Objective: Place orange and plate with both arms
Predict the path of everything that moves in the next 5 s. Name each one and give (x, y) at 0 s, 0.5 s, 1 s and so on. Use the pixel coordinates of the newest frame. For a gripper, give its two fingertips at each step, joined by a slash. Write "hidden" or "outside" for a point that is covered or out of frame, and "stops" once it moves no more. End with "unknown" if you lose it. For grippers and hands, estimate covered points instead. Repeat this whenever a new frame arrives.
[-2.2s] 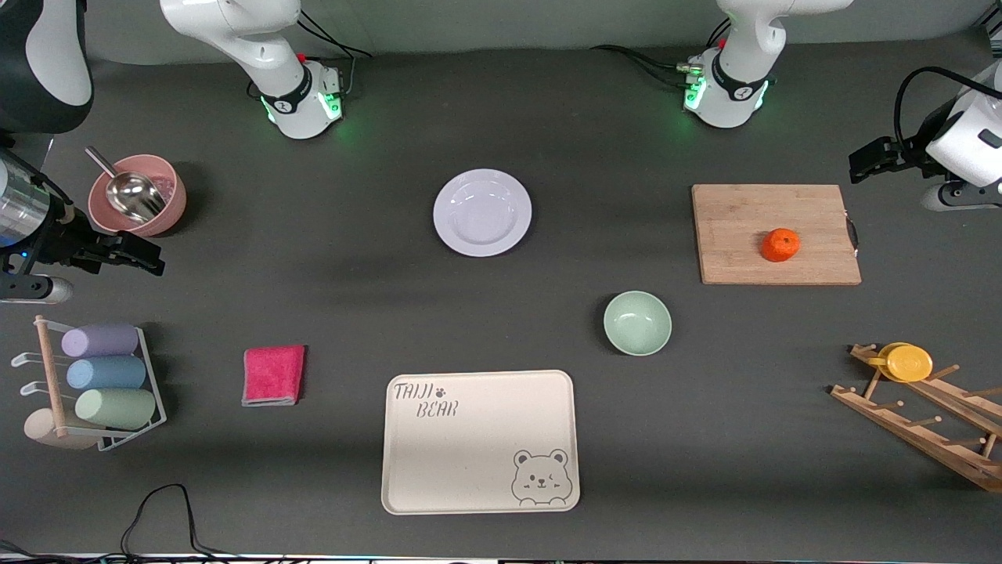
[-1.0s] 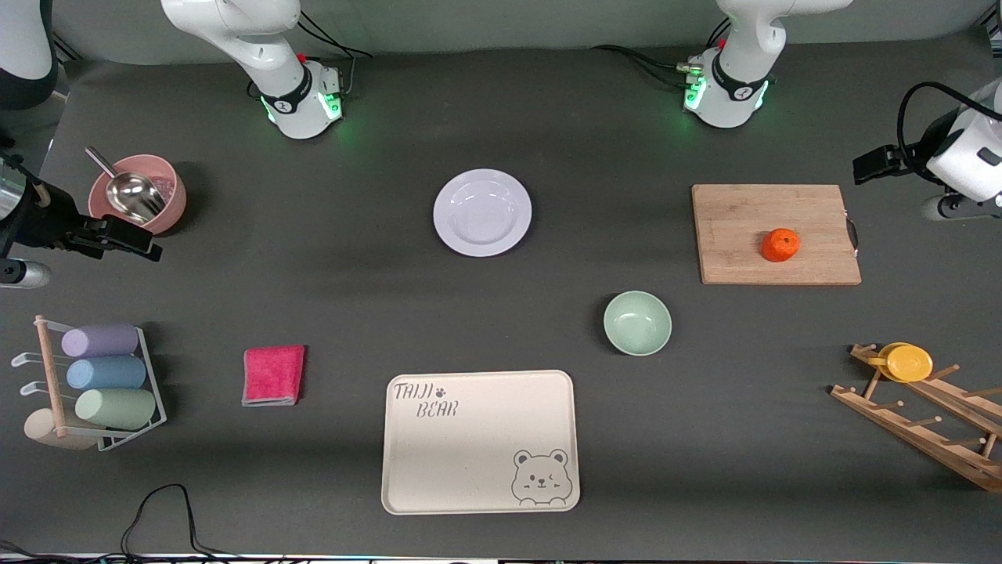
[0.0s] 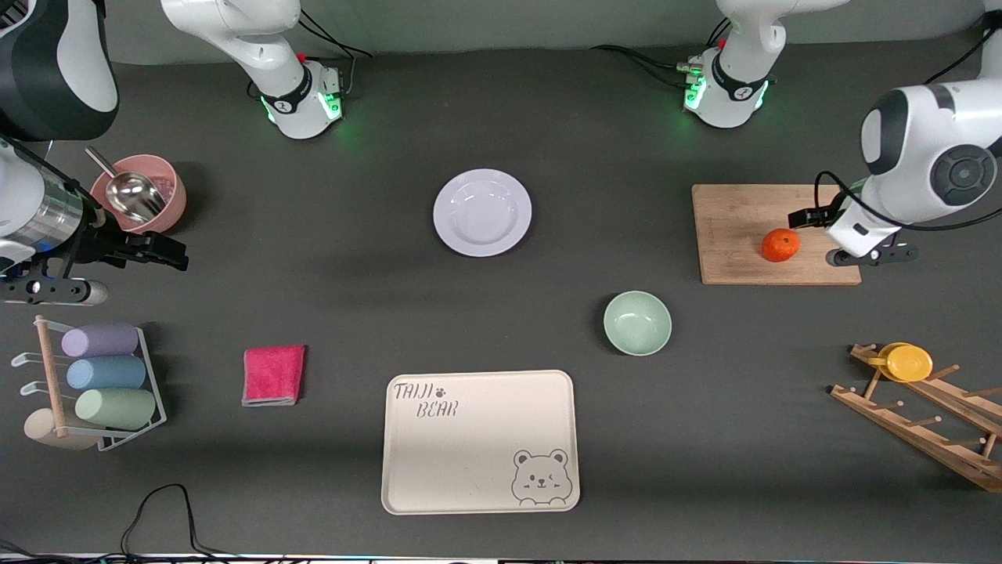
orange: (781, 244) (781, 244) (780, 245) (778, 246) (779, 246) (805, 248) hidden hidden hidden (495, 219) (490, 214)
robot's left gripper: (796, 224)/(844, 219) (774, 244)/(818, 238) (759, 246)/(800, 240) (761, 246)/(798, 241) (765, 246)/(794, 242) (798, 247)/(831, 242) (787, 221)/(827, 217) (635, 214)/(672, 210) (517, 225)/(550, 217) (479, 220)/(508, 212) (471, 208)/(497, 201)
robot's right gripper: (127, 262)/(184, 265) (129, 262)/(186, 264) (137, 262)/(194, 263) (143, 262)/(199, 263) (163, 261)/(215, 262) (181, 258)/(231, 257) (237, 231)/(280, 225) (267, 230)/(304, 224) (280, 229)/(301, 224) (348, 248)/(365, 242) (363, 249)/(372, 239)

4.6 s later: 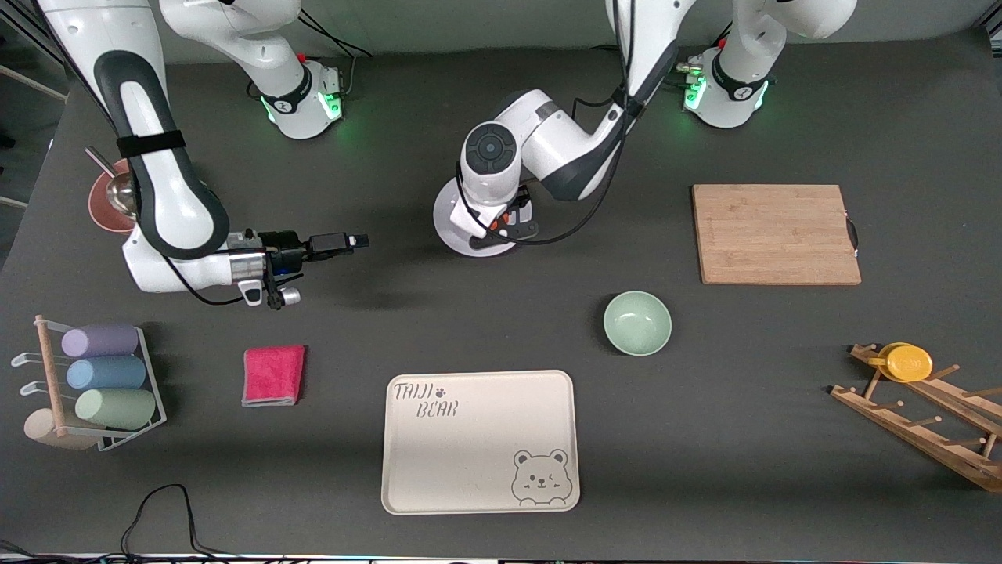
robot's left gripper: (477, 218)/(505, 210) (470, 207)/(496, 200) (464, 210)/(497, 200) (466, 225)/(505, 211) (590, 270)/(639, 251) (747, 284)/(803, 271) (858, 245)/(924, 234) (893, 197)/(964, 184) (879, 197)/(945, 186) (865, 202)/(931, 194) (860, 206)/(925, 198)
robot's right gripper: (353, 247)/(368, 240) (365, 248)/(374, 239) (378, 248)/(388, 239) (401, 246)/(411, 237) (414, 238)/(425, 229) (425, 232)/(436, 223) (431, 231)/(442, 221) (438, 230)/(450, 221) (447, 232)/(454, 225) (452, 229)/(453, 228) (449, 237)/(450, 236)

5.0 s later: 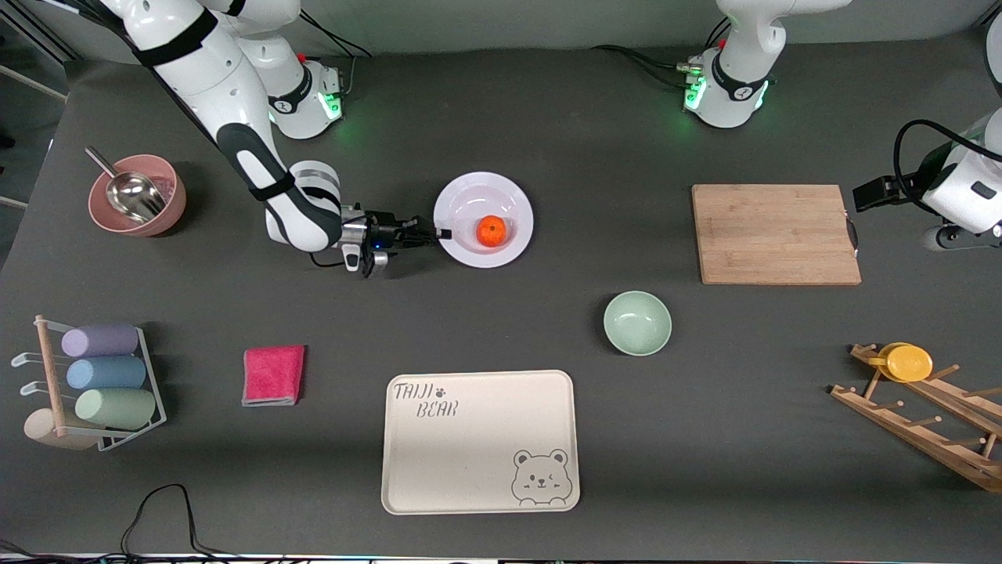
orange: (492, 232) (493, 255) (500, 287) (502, 328) (499, 386) (495, 432) (492, 442) stops
white plate: (484, 219) (485, 244) (490, 274) (495, 314) (492, 370) (489, 416) (485, 428) stops
robot's left gripper: (861, 206)/(925, 198) (852, 208)/(917, 201) (847, 211)/(911, 205) (841, 212)/(906, 207) stops
robot's right gripper: (450, 236)/(451, 235) (449, 258)/(450, 257) (451, 289)/(452, 288) (451, 329)/(452, 329) (446, 390)/(446, 390) (442, 430)/(442, 430) (445, 437)/(446, 437) (431, 439)/(443, 436) (411, 431)/(436, 417) (325, 412)/(359, 389) (211, 353)/(260, 329)

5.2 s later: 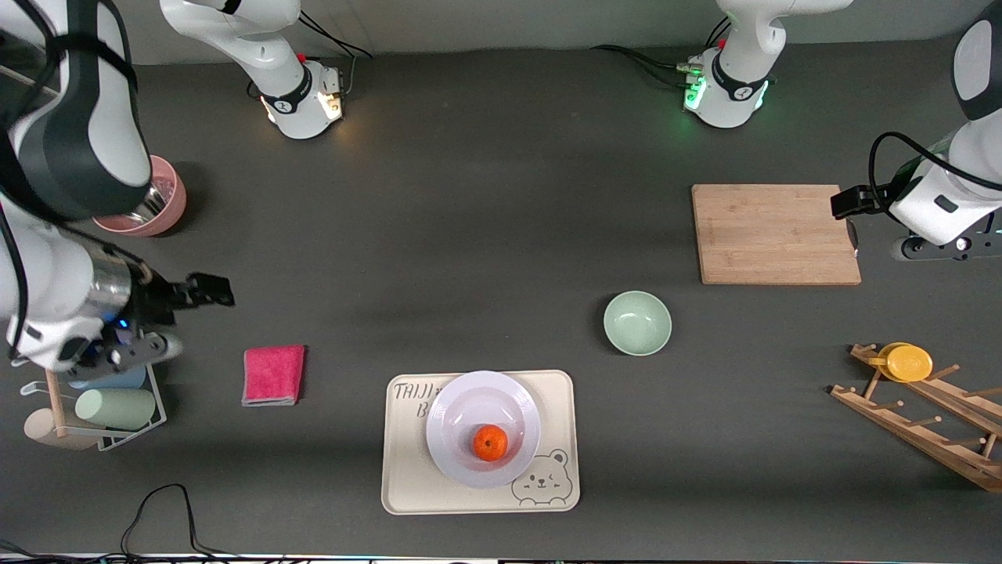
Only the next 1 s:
robot's right gripper: (174, 314)/(228, 298) (164, 253)/(219, 249) (174, 246)/(227, 242)

